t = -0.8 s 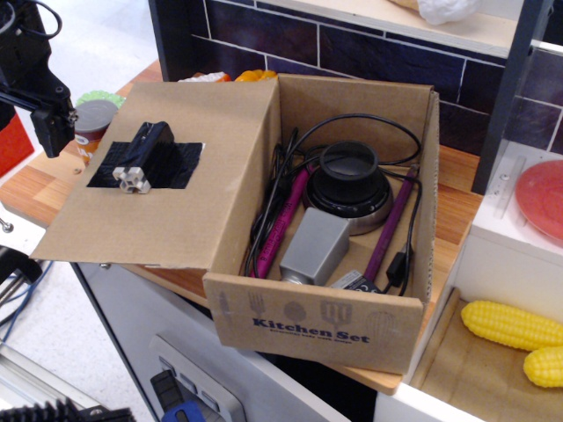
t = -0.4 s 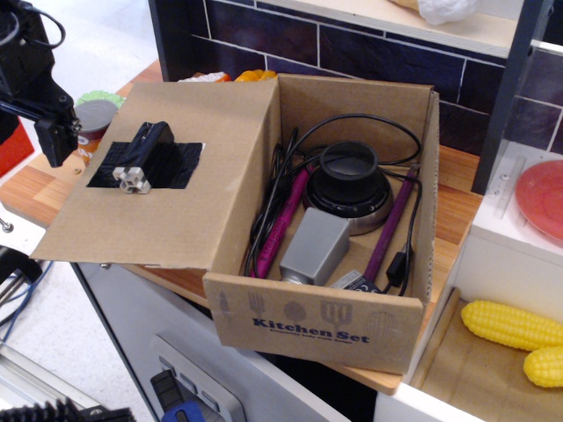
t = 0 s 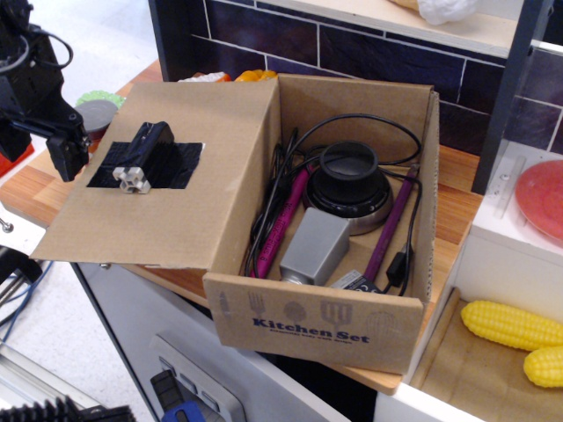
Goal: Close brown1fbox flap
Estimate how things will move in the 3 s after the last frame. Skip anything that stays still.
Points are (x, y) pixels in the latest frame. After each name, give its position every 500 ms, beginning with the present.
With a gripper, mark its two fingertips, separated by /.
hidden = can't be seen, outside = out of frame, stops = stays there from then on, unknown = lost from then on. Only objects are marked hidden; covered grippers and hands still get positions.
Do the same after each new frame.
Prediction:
brown cardboard box flap: (162, 173) (162, 173) (162, 172) (161, 140) (179, 103) (288, 120) (349, 164)
black robot gripper: (68, 177)/(14, 158) (76, 172)/(27, 167) (84, 167)/(40, 177) (87, 105)/(28, 103) (120, 33)/(45, 15) outside (380, 62)/(465, 47)

